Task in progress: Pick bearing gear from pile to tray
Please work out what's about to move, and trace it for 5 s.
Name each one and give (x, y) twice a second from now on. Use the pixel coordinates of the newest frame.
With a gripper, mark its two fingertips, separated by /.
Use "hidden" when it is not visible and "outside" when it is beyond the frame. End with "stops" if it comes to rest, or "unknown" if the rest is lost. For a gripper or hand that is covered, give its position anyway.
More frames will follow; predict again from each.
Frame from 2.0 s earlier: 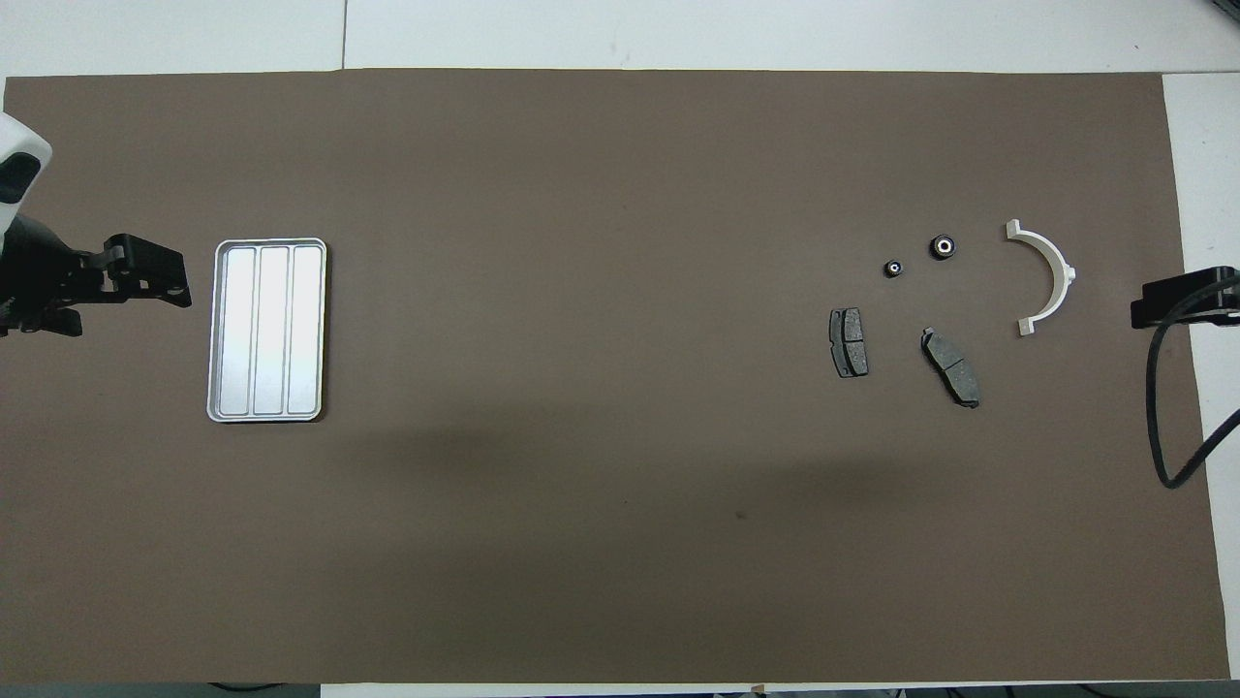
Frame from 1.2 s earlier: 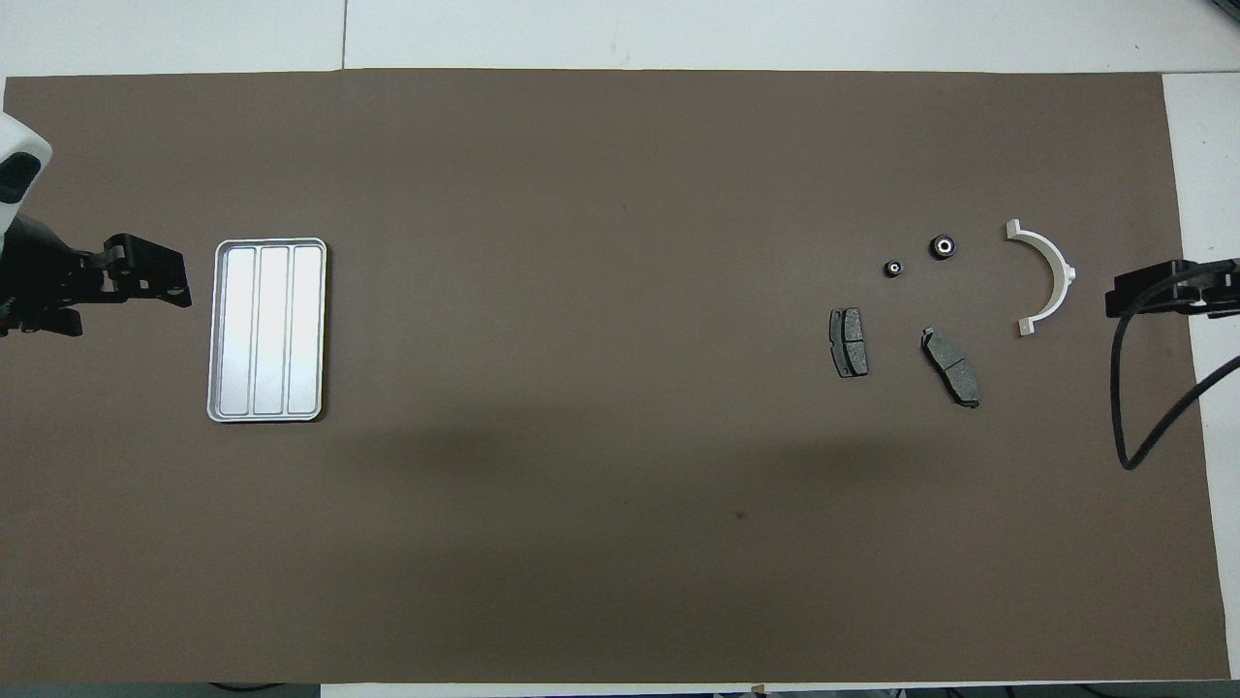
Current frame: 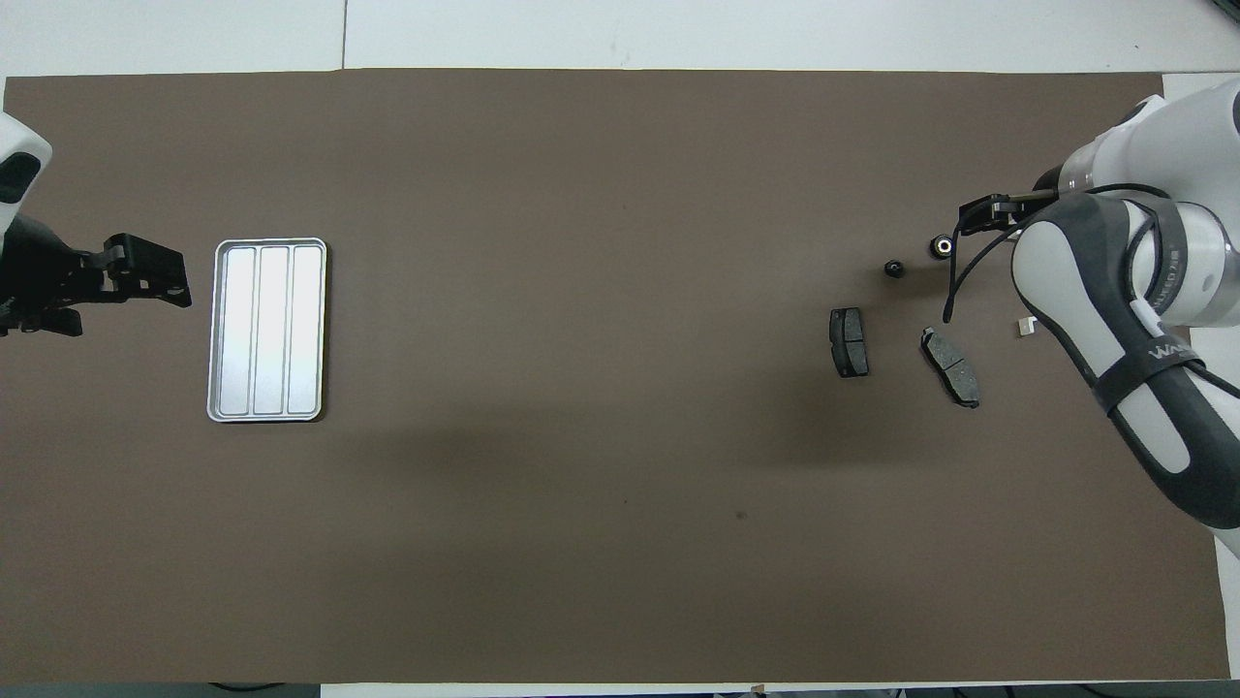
robot's right gripper: (1044, 223)/(970, 225) (1001, 227)/(934, 231) (987, 235)/(922, 240) (978, 245)/(934, 251) (974, 235)/(949, 238) (904, 204)/(874, 204) (641, 295)/(611, 294) (606, 303)/(580, 303) (614, 327)/(590, 327) (627, 332)/(600, 332) (655, 321)/(594, 319)

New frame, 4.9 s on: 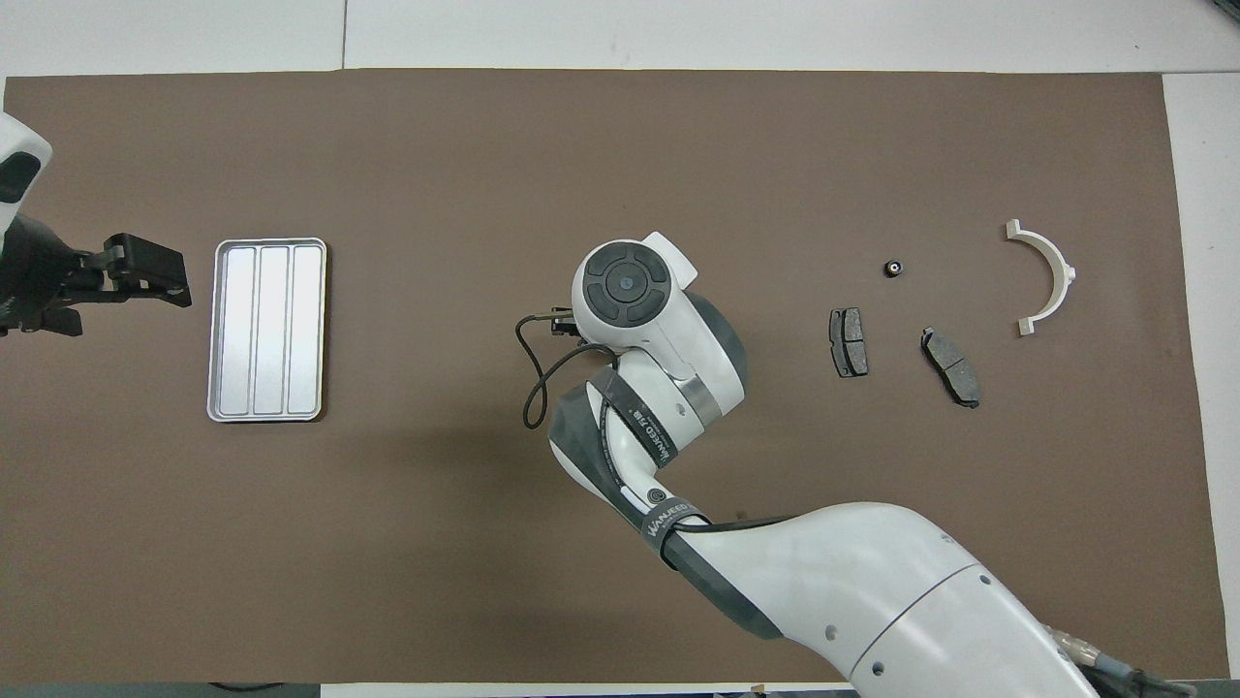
robot's left gripper: (177, 293)/(73, 321) (177, 293)/(73, 321) (177, 293)/(73, 321) (180, 291)/(77, 319) (306, 262)/(215, 296) (505, 304)/(433, 345) (593, 314)/(537, 355) (619, 312)/(567, 354) (628, 304)/(578, 346) (614, 313)/(588, 335) (598, 320)/(579, 336)
robot's right gripper: (648, 329)/(588, 329) (787, 232)/(719, 231) (920, 193)/(851, 200) (947, 214)/(881, 221) (938, 230)/(874, 237) (930, 233)/(869, 240) (915, 240)/(867, 246) (914, 249)/(867, 255) (921, 254)/(873, 261) (920, 258)/(874, 265) (905, 263)/(884, 266)

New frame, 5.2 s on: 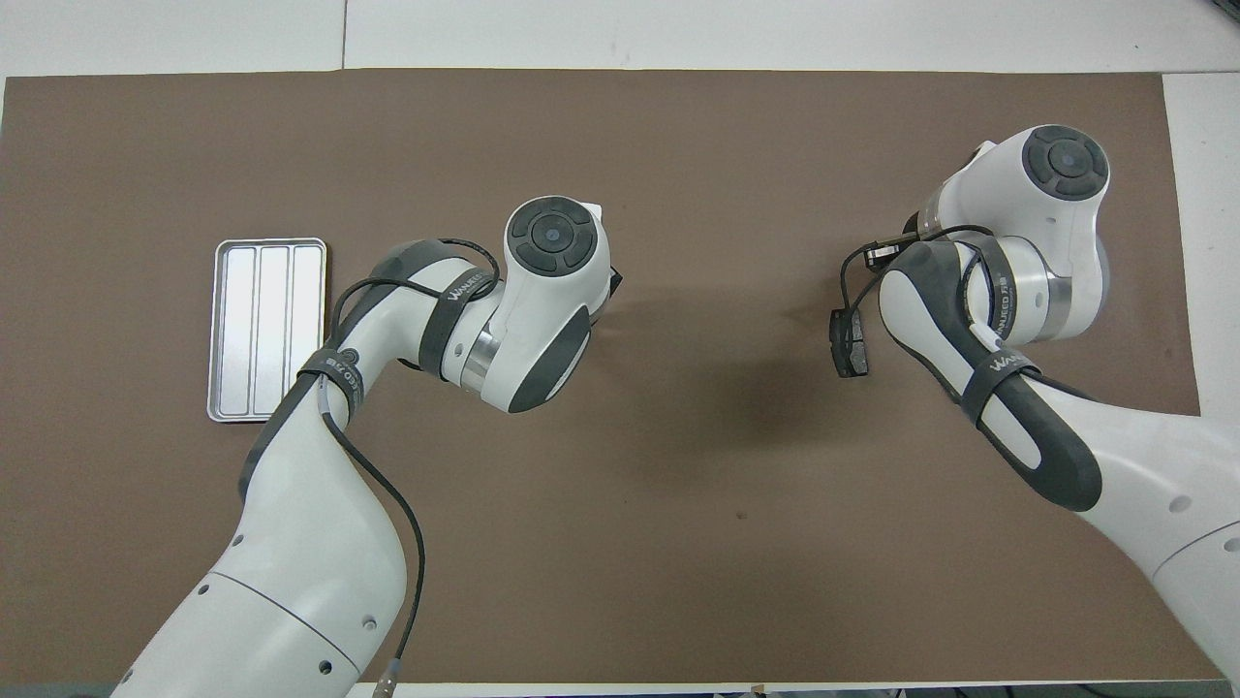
larger black bearing gear: hidden (484, 330) (374, 340) (269, 350) (270, 365) (277, 371) (281, 374) (281, 374) (281, 374) hidden hidden
robot's left gripper: (581, 310)/(562, 327) (486, 315)/(465, 332) (346, 335)/(320, 347) (276, 338)/(250, 347) (277, 353)/(252, 361) (284, 359)/(260, 368) (289, 364)/(264, 372) (294, 362)/(260, 373) (336, 300)/(295, 321) (521, 259)/(484, 287) (573, 267)/(539, 292)
robot's right gripper: (902, 263)/(886, 266) (914, 230)/(898, 233) (836, 187)/(815, 189) (614, 284)/(593, 285) (581, 302)/(563, 302) (592, 319)/(575, 320) (600, 326)/(581, 327) (622, 294)/(570, 294) (861, 169)/(786, 179) (1115, 212)/(1007, 222) (1160, 268)/(1052, 275)

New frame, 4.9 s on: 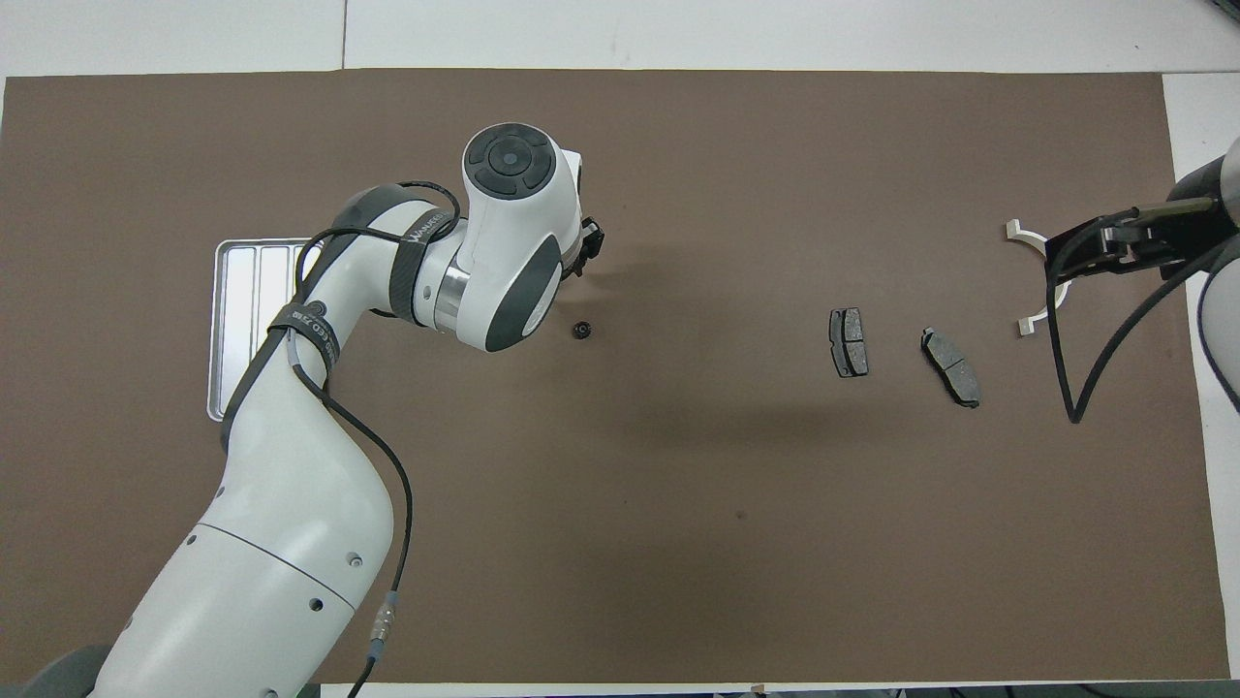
smaller black bearing gear: (581, 330) (581, 330) (581, 330) hidden hidden hidden hidden (252, 314) (260, 316) stops
robot's left gripper: (572, 267)/(537, 292) (583, 276)/(548, 300) (588, 300)/(553, 323) (599, 300)/(566, 325) (595, 311)/(565, 333) (589, 326)/(576, 336) (472, 300)/(458, 309) (268, 310)/(251, 317) stops

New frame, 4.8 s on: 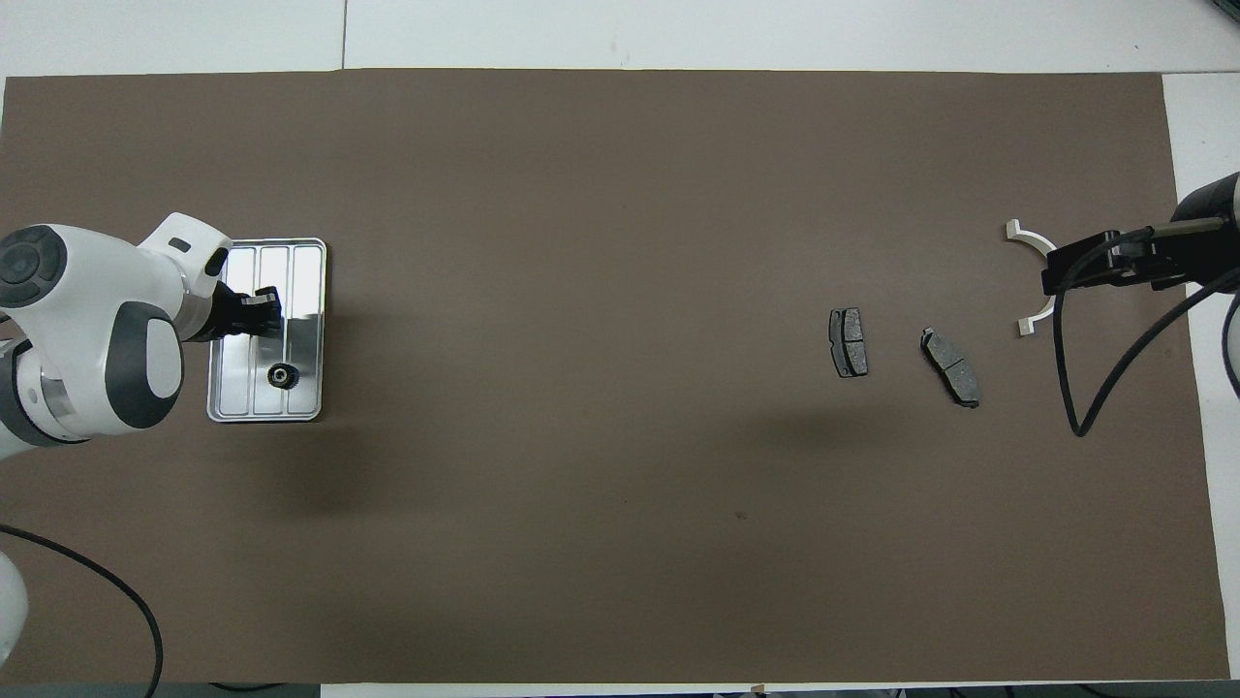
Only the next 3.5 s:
robot's left gripper: (269, 317)/(253, 322) (280, 308)/(233, 324) (212, 278)/(140, 305) (115, 298)/(24, 331) (102, 331)/(7, 365) (112, 311)/(19, 343) (104, 298)/(8, 326) (104, 291)/(4, 316)

